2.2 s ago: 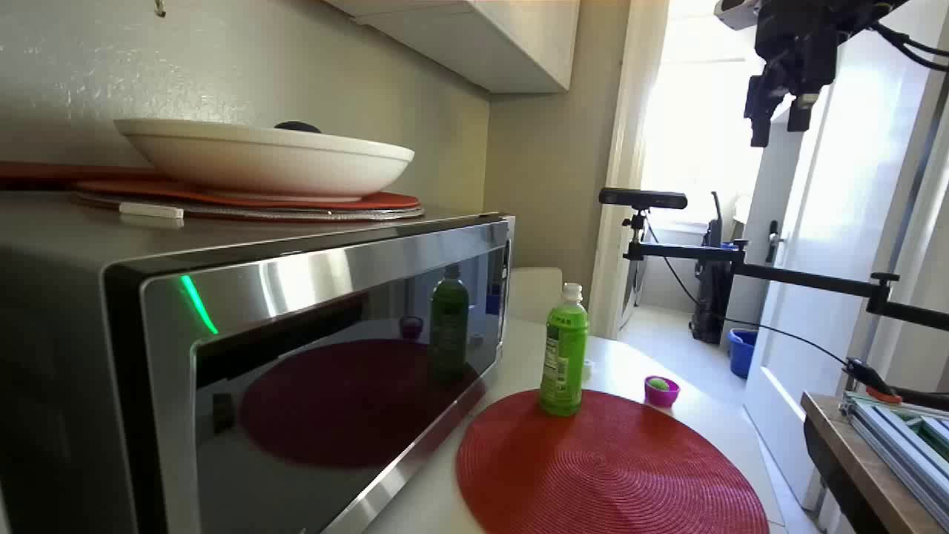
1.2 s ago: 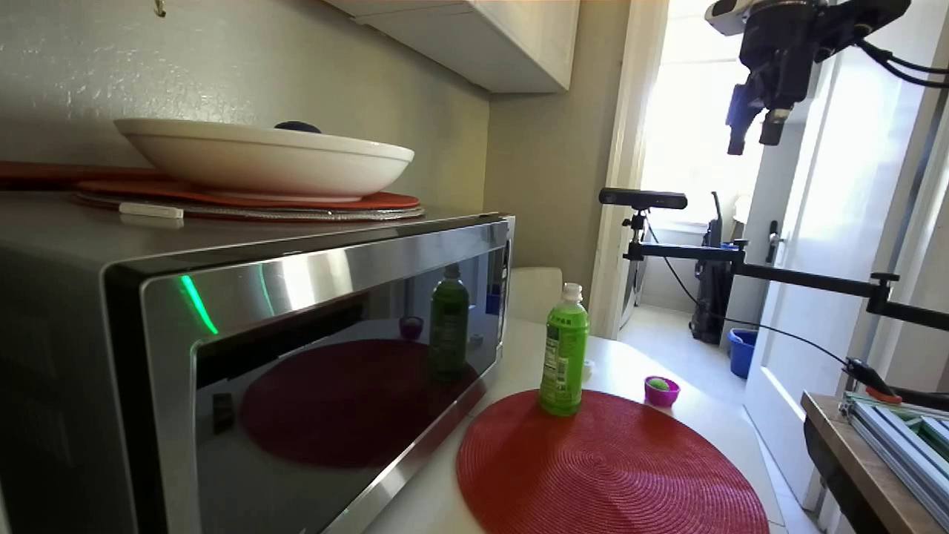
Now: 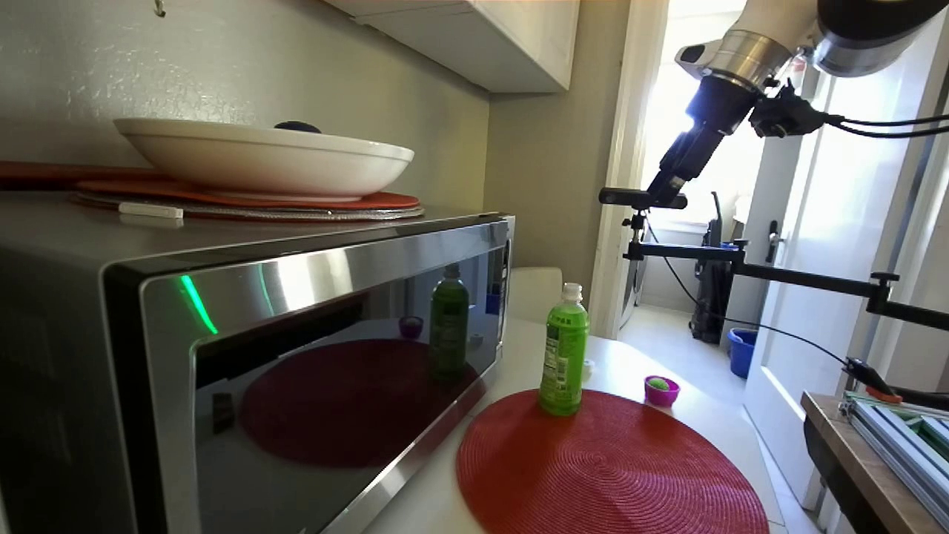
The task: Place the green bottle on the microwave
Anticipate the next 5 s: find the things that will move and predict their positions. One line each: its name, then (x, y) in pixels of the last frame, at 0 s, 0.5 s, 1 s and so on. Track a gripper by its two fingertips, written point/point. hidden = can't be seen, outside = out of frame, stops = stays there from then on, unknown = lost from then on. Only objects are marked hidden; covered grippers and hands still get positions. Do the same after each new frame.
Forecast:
gripper: (652, 194)/(662, 203) (643, 222)/(651, 234) (628, 246)/(632, 261) (623, 251)/(626, 267) (606, 274)/(604, 293) (591, 280)/(586, 300) (585, 282)/(579, 303) (580, 286)/(573, 307) (580, 289)/(572, 309) (572, 296)/(567, 305) (568, 300)/(568, 300)

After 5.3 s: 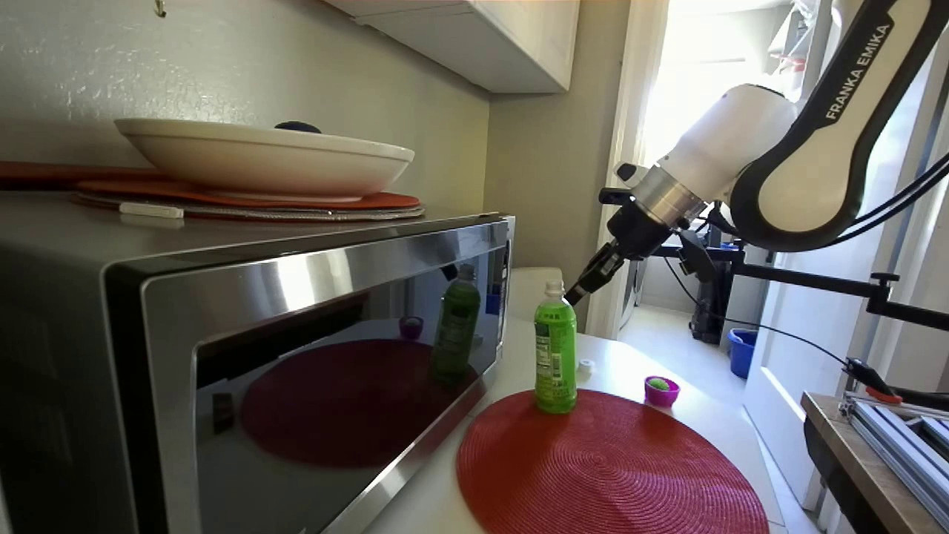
green plastic bottle: (555, 350) (558, 351) (560, 352) (560, 352) (560, 352) (560, 352) (560, 352) (560, 352) (560, 350) (554, 333) (544, 298)
gripper: (569, 302)/(569, 302) (576, 288)/(572, 298) (594, 268)/(589, 286) (594, 274)/(589, 292) (587, 278)/(580, 297) (580, 283)/(573, 304) (578, 282)/(570, 302) (574, 285)/(567, 304) (565, 292)/(561, 300) (564, 291)/(560, 300) (547, 244)/(543, 250)

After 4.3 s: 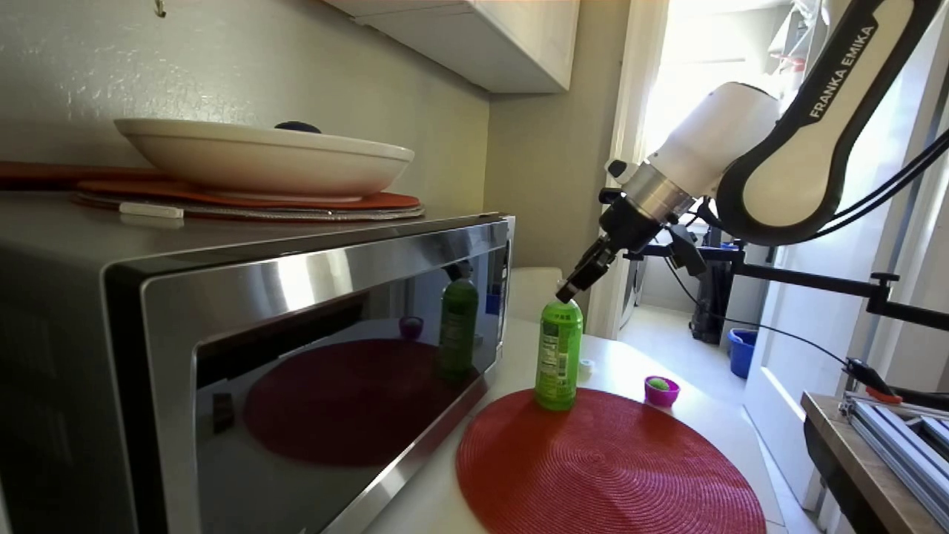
green plastic bottle: (559, 349) (549, 314) (546, 280) (543, 225) (534, 169) (513, 151) (486, 150) (471, 150) (461, 148) stops
gripper: (565, 292)/(561, 300) (555, 273)/(551, 280) (551, 224)/(547, 229) (548, 165)/(544, 167) (539, 109)/(534, 110) (519, 93)/(512, 93) (493, 94)/(485, 94) (478, 95)/(469, 95) (470, 95)/(460, 94) (474, 93)/(457, 91) (499, 65)/(477, 61)

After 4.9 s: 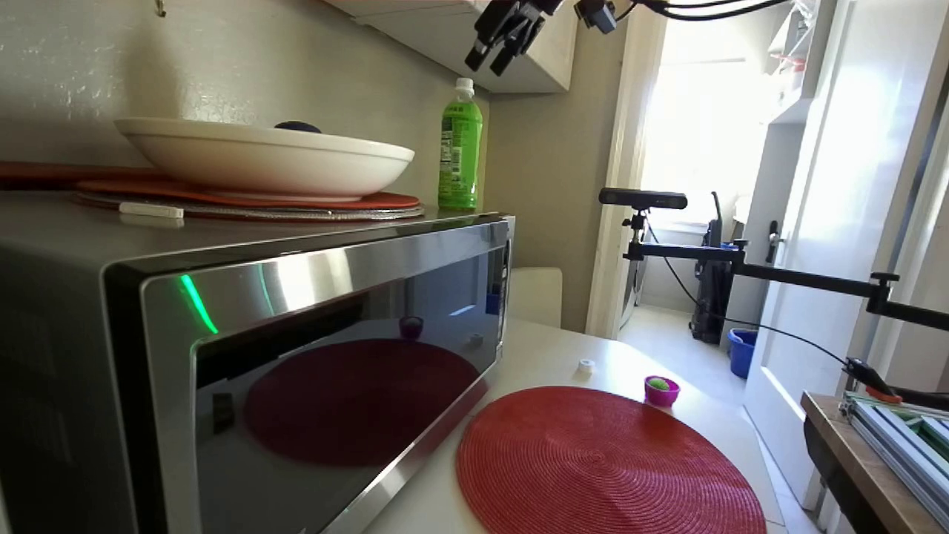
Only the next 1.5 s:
gripper: (493, 71)/(471, 68) (543, 56)/(528, 45) (593, 138)/(584, 130) (603, 167)/(593, 161)

